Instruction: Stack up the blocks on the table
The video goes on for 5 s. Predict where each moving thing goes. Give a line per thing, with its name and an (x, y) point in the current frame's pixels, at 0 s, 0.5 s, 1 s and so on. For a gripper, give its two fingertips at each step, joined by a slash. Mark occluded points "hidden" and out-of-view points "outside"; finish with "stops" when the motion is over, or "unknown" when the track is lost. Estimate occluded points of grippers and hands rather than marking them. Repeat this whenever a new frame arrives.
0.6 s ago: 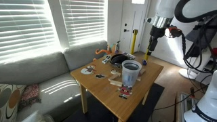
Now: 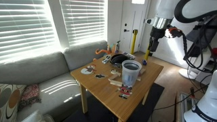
small wooden block: (142, 72) (142, 72) (142, 72) (142, 72) (142, 72) (143, 72) (144, 71) (145, 65) (145, 61) (144, 65) (143, 66)
gripper: (149, 50)/(150, 55) (152, 57)/(158, 62) (153, 59)/(159, 63) (150, 60)/(158, 65) (144, 64)/(152, 70) (144, 69)/(149, 73) (145, 71)/(148, 73) (147, 61)/(149, 63) (145, 60)/(147, 62) (144, 65)/(145, 67) (143, 65)/(144, 67)

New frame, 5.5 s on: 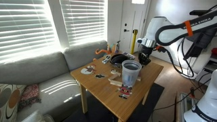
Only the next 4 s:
small wooden block: (141, 67) (139, 70) stops

